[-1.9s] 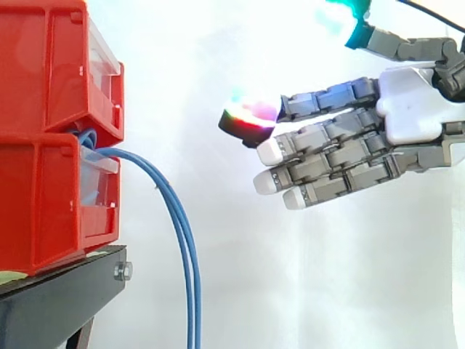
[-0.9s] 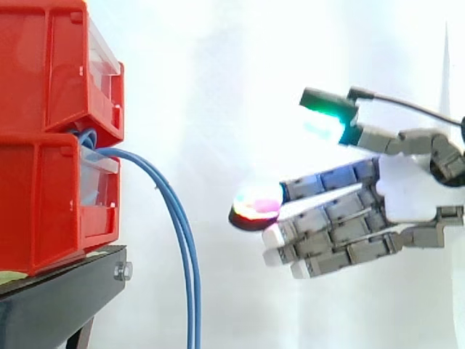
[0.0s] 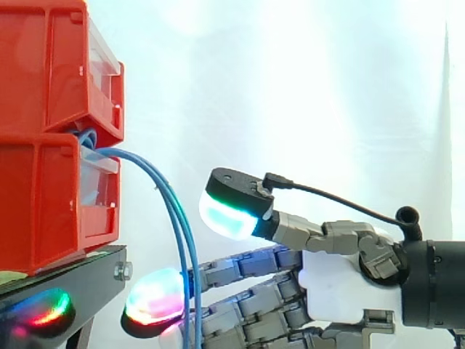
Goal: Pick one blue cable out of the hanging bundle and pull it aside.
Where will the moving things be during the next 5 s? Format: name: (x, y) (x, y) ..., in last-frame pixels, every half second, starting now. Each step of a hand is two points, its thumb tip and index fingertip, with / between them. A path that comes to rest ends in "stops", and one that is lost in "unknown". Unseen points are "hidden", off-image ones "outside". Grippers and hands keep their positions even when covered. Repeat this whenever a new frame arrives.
blue cable: (177, 214) (178, 214) (181, 214) (189, 210) (205, 202) (220, 194) (235, 185) (247, 184) (248, 183) (243, 182) (246, 174)
blue cable: (172, 217) (175, 217) (178, 217) (186, 213) (201, 205) (216, 197) (231, 188) (244, 187) (247, 187) (240, 186) (243, 177)
blue cable: (178, 212) (180, 212) (182, 212) (191, 209) (209, 200) (226, 192) (230, 183) (246, 183) (259, 183) (253, 182) (257, 161)
clear plastic bin flap: (99, 177) (99, 177) (99, 177) (99, 177) (99, 177) (99, 177) (106, 201) (104, 231) (97, 234) stops
five-fingered robot hand: (221, 215)/(151, 298) (215, 199)/(148, 283) (208, 187)/(150, 269) (204, 178)/(157, 250) (207, 160)/(161, 218) (209, 143)/(166, 186) (223, 142)/(183, 150) (237, 150)/(197, 150) (231, 120)/(195, 164) (222, 116)/(195, 166) (236, 120)/(201, 145)

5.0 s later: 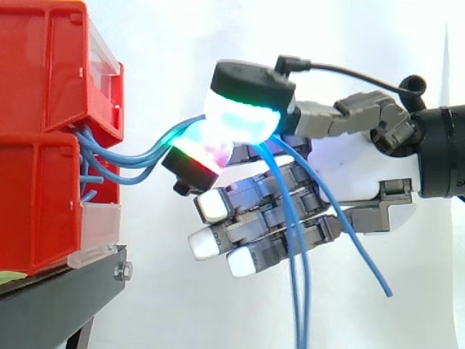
blue cable: (246, 174) (246, 173) (245, 168) (248, 160) (248, 156) (250, 156) (251, 155) (251, 155) (250, 157) (246, 157) (257, 165)
blue cable: (243, 177) (243, 176) (243, 171) (244, 162) (244, 159) (246, 159) (246, 158) (248, 157) (247, 159) (241, 159) (135, 235)
blue cable: (257, 161) (254, 166) (252, 160) (254, 147) (247, 143) (249, 143) (248, 142) (247, 141) (247, 147) (241, 146) (257, 176)
five-fingered robot hand: (236, 120)/(201, 145) (231, 84)/(209, 144) (233, 85)/(212, 134) (238, 62)/(218, 118) (243, 62)/(222, 111) (244, 53)/(223, 112) (246, 58)/(225, 111) (245, 51)/(225, 110) (238, 68)/(225, 115) (239, 67)/(224, 115) (244, 64)/(225, 112)

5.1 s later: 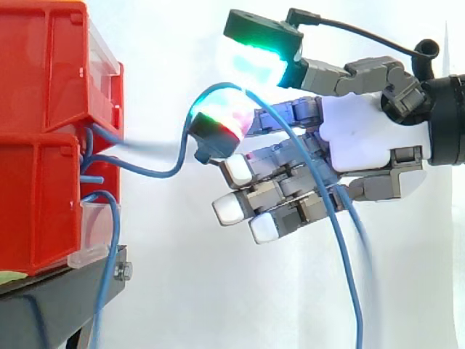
blue cable: (260, 167) (257, 171) (254, 174) (243, 174) (247, 174) (254, 178) (261, 181) (268, 184) (270, 199) (268, 224) (267, 229)
blue cable: (109, 254) (121, 256) (133, 258) stops
blue cable: (262, 183) (203, 217) (144, 251) stops
five-fingered robot hand: (246, 64)/(225, 111) (247, 53)/(223, 112) (248, 42)/(222, 113) (241, 67)/(222, 112) (241, 65)/(223, 112) (243, 74)/(229, 119) (245, 82)/(234, 126) (246, 89)/(238, 131) (253, 117)/(244, 157) (268, 162)/(258, 203) (271, 172)/(260, 213)

